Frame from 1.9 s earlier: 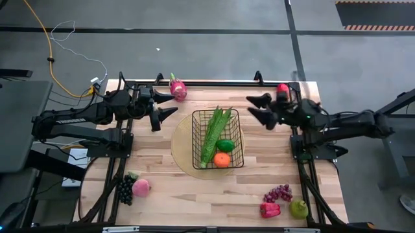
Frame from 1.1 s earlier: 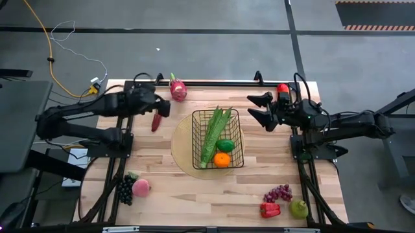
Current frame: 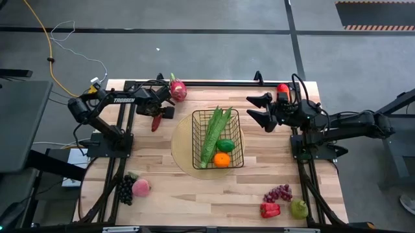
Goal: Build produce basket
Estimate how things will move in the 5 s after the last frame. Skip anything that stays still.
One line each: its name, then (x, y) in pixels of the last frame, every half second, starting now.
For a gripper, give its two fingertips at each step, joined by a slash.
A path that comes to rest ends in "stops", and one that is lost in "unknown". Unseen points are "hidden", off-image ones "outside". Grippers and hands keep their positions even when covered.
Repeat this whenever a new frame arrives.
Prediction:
red chili pepper: (156, 121) (162, 114) (168, 107) (173, 100) (174, 115) (178, 114) hidden hidden hidden (206, 125) (206, 125)
robot's left gripper: (154, 116)/(163, 117) (157, 116)/(160, 116) (166, 101)/(169, 102) (177, 94)/(178, 97) (178, 108)/(179, 113) (182, 108)/(182, 112) (216, 117)/(218, 121) (213, 120)/(216, 122) (206, 117)/(212, 122) (203, 101)/(209, 109) (187, 108)/(187, 119)

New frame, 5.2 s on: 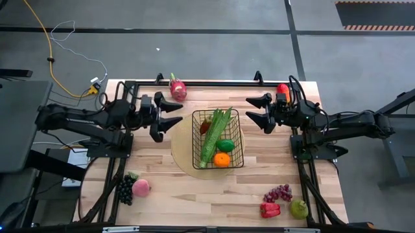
green pear: (298, 209) (298, 209) (298, 209) (298, 209) (298, 209) (298, 210) (298, 210) (298, 211) (300, 214) (274, 189) (250, 160)
robot's right gripper: (246, 112)/(246, 100) (243, 119)/(245, 109) (283, 180)/(290, 170) (301, 200)/(312, 189) (299, 210)/(309, 197) (299, 214)/(307, 201) (300, 214)/(305, 204) (301, 212)/(304, 206) (304, 212)/(306, 208) (299, 204)/(300, 201) (260, 160)/(259, 157)

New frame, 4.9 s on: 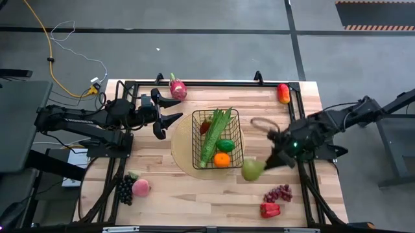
green pear: (253, 170) (238, 124) (237, 115) (233, 117) (228, 120) (228, 126) (228, 130) stops
robot's right gripper: (265, 169)/(265, 167) (250, 130)/(249, 126) (248, 121)/(247, 117) (242, 119)/(242, 114) (236, 125)/(236, 121) (235, 131)/(237, 127) (237, 132)/(238, 125) (240, 126)/(242, 115) (239, 114)/(240, 105) (239, 114)/(240, 104) (251, 85)/(259, 80)

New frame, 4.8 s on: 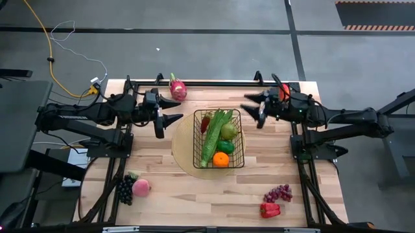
red-orange mango: (283, 93) (283, 93) (283, 93) (283, 94) (278, 97) (271, 101) (264, 110) (262, 116) (265, 117) (267, 114) (258, 105)
robot's right gripper: (240, 105)/(243, 96) (270, 85)/(281, 82) (277, 89)/(287, 88) (277, 90)/(287, 91) (275, 94)/(285, 93) (266, 99)/(275, 98) (255, 113)/(264, 110) (256, 111)/(265, 107) (259, 115)/(267, 111) (265, 111)/(271, 108) (254, 93)/(258, 90)

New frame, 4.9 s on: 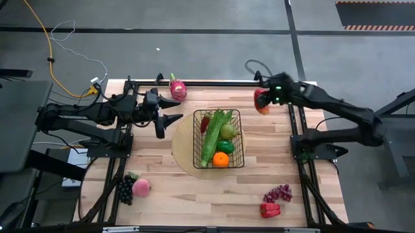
red-orange mango: (261, 102) (247, 118) (232, 134) (218, 151) (214, 155) (211, 157) stops
robot's left gripper: (181, 104)/(183, 115) (182, 99)/(183, 110) (182, 93)/(183, 104) (182, 93)/(183, 105) (181, 93)/(183, 104) (181, 93)/(183, 104) (182, 97)/(183, 107) (182, 97)/(183, 106) (174, 123)/(176, 133) (148, 154)/(150, 166) (142, 179)/(143, 193)
robot's right gripper: (258, 96)/(263, 94) (248, 93)/(251, 89) (222, 129)/(223, 123) (213, 149)/(214, 141) (209, 155)/(211, 147) (218, 150)/(219, 138) (241, 121)/(242, 113) (247, 117)/(247, 105) (246, 118)/(246, 107) (245, 120)/(245, 108) (243, 124)/(244, 112)

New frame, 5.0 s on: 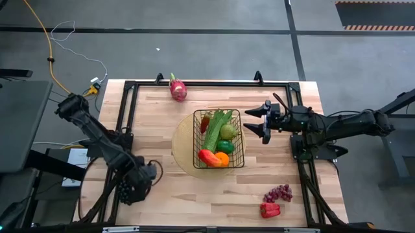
pink peach: hidden hidden hidden (175, 149) (187, 140) (206, 126) (207, 129) (208, 134) (205, 136) stops
robot's left gripper: (142, 179)/(143, 193) (141, 179)/(142, 194) (142, 179)/(142, 193) (161, 167)/(160, 179) (195, 114)/(195, 126) (205, 118)/(205, 129) (207, 121)/(209, 132) (208, 127)/(209, 140) (201, 121)/(203, 136) (200, 106)/(203, 121) (190, 107)/(193, 121)

